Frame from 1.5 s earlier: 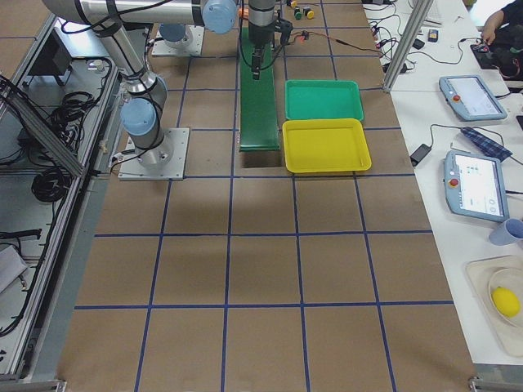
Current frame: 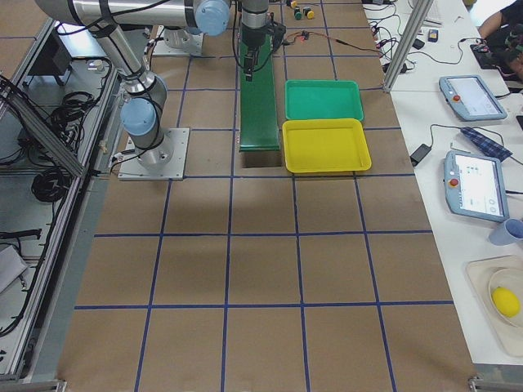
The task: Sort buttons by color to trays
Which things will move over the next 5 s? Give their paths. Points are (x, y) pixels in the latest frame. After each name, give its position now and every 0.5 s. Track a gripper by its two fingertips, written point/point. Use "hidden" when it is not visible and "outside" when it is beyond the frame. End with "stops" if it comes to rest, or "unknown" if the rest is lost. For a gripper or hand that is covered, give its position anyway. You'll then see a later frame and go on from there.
robot's left gripper: (249, 11)/(243, 18) (246, 14)/(243, 18) (254, 4)/(249, 7) (256, 17)/(248, 19) (253, 28)/(244, 29) (256, 28)/(244, 30) (268, 10)/(253, 15) outside/(273, 4) outside/(289, 1) (301, 5)/(290, 9) (299, 10)/(292, 13)

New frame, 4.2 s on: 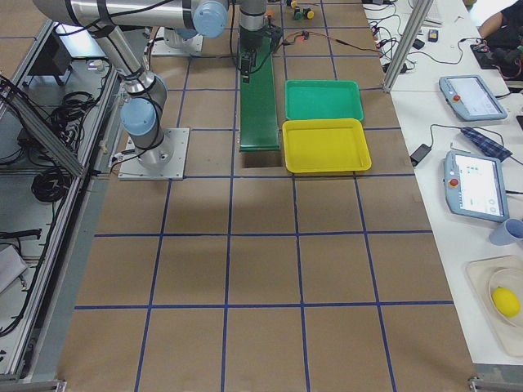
orange cylinder with white print: hidden hidden hidden hidden hidden (256, 54) (257, 56) (257, 58) (258, 60) (258, 62) (258, 65)
robot's left gripper: (301, 1)/(289, 5) (301, 7)/(290, 11) (297, 10)/(293, 12) (286, 4)/(284, 5) (266, 10)/(265, 12) (255, 25)/(255, 28) (252, 28)/(252, 33) (268, 11)/(269, 19) outside/(291, 5) (309, 2)/(301, 9) (310, 10)/(301, 15)

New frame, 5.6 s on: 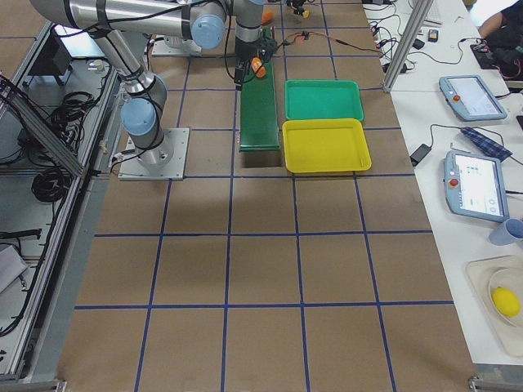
orange cylinder with white print: (258, 68) (258, 70) (258, 73) (259, 76) (259, 79) (259, 82) (259, 85) (260, 89) (260, 91) (259, 93) (259, 96)
green push button: hidden hidden hidden hidden (260, 64) (260, 67) hidden hidden hidden hidden (259, 80)
robot's left gripper: (298, 12)/(294, 14) (279, 11)/(277, 14) (257, 23)/(258, 27) (249, 33)/(251, 38) (258, 18)/(261, 27) (258, 6)/(263, 14) (261, 5)/(267, 12) (262, 12)/(268, 18) (265, 16)/(268, 20) (266, 11)/(270, 14) (262, 19)/(269, 23)
robot's right gripper: (246, 75)/(239, 90) (245, 76)/(239, 91) (244, 78)/(237, 92) (246, 77)/(239, 92) (249, 77)/(242, 91) (252, 76)/(246, 91) (262, 75)/(256, 91) (263, 78)/(257, 93) (264, 80)/(258, 95) (266, 80)/(261, 95) (271, 75)/(268, 90)

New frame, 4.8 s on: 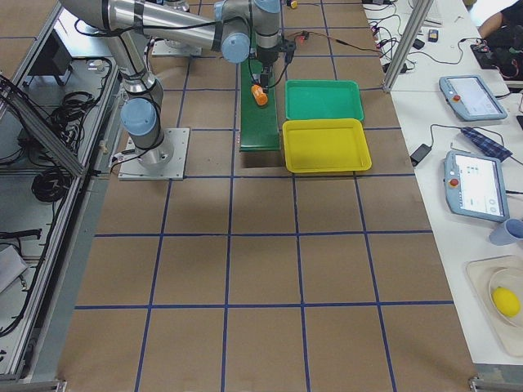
orange cylinder with white print: (259, 95) (259, 97) (260, 100) (260, 103) (260, 106) (260, 110) (260, 113) (261, 116) (261, 120) (261, 123) (262, 126)
green push button: (259, 78) (259, 81) (259, 84) (261, 84) (264, 82) (267, 80) (284, 80) (298, 86) (309, 94) (321, 102) (324, 105)
yellow push button: hidden hidden hidden hidden hidden (257, 66) (257, 68) (257, 71) (257, 74) (257, 77) (257, 79)
robot's left gripper: (265, 14)/(271, 17) (257, 28)/(265, 31) (251, 33)/(260, 36) (255, 20)/(270, 26) (263, 0)/(273, 7) outside outside outside/(288, 4) (288, 1)/(283, 7) (285, 1)/(283, 4) (269, 6)/(268, 9)
robot's right gripper: (269, 78)/(265, 93) (272, 75)/(269, 89) (274, 72)/(271, 86) (267, 77)/(264, 91) (262, 84)/(259, 95) (266, 83)/(265, 88) (287, 80)/(285, 85) (315, 90)/(313, 96) (324, 92)/(321, 102) (303, 75)/(298, 88) (277, 70)/(271, 83)

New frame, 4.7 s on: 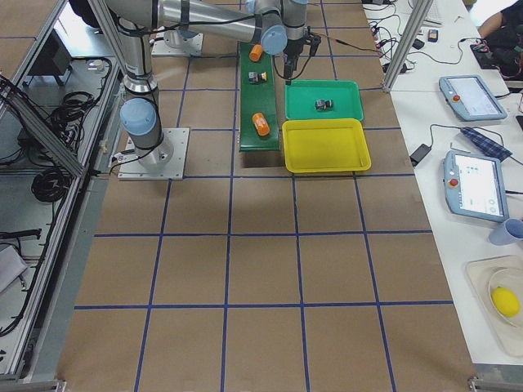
orange cylinder with white print: (261, 124) (262, 127) (262, 130) (263, 133) (263, 137) (263, 144) (272, 162) (282, 179) stops
plain orange cylinder: (257, 53) (257, 56) (257, 58) (256, 61) (256, 63) hidden hidden (257, 71) (258, 73) (258, 75) (258, 78)
yellow push button: (257, 78) (257, 80) (257, 82) (258, 85) (258, 88) (258, 90) (265, 91) (282, 102) (302, 131) (311, 146) (311, 148)
robot's left gripper: (281, 1)/(279, 3) (263, 9)/(262, 12) (252, 22)/(252, 25) (248, 33)/(247, 37) (258, 22)/(257, 29) outside/(265, 7) outside outside outside/(276, 2) outside outside
robot's right gripper: (293, 71)/(288, 84) (274, 69)/(268, 83) (269, 70)/(265, 84) (266, 73)/(264, 88) (263, 78)/(261, 92) (258, 85)/(257, 96) (261, 92)/(261, 97) (288, 98)/(286, 104) (309, 134)/(308, 141) (312, 141)/(310, 150) (305, 121)/(302, 138)

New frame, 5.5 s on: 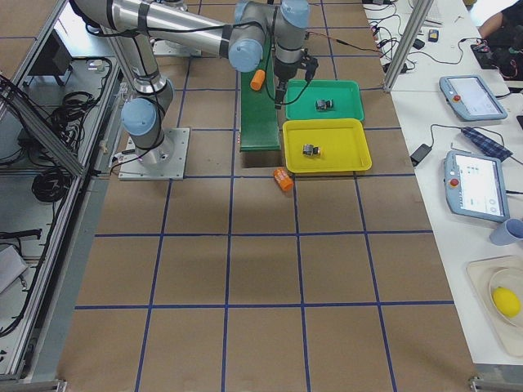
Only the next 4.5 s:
plain orange cylinder: (258, 80) (258, 83) (257, 86) (257, 89) (257, 92) (257, 95) (257, 97) (258, 100) (258, 103) (258, 105)
green push button: hidden hidden (255, 61) (255, 64) (255, 66) (255, 69) (255, 71) (255, 74) (255, 76) (255, 79)
robot's left gripper: (265, 13)/(264, 17) (259, 28)/(258, 32) (258, 31)/(257, 37) (268, 11)/(268, 21) outside outside outside outside outside outside
robot's right gripper: (277, 87)/(273, 104) (265, 81)/(262, 97) (264, 80)/(261, 97) (263, 81)/(260, 97) (262, 78)/(259, 94) (260, 72)/(259, 88) (261, 66)/(259, 83) (262, 68)/(259, 85) (267, 64)/(263, 81) (266, 65)/(261, 81)

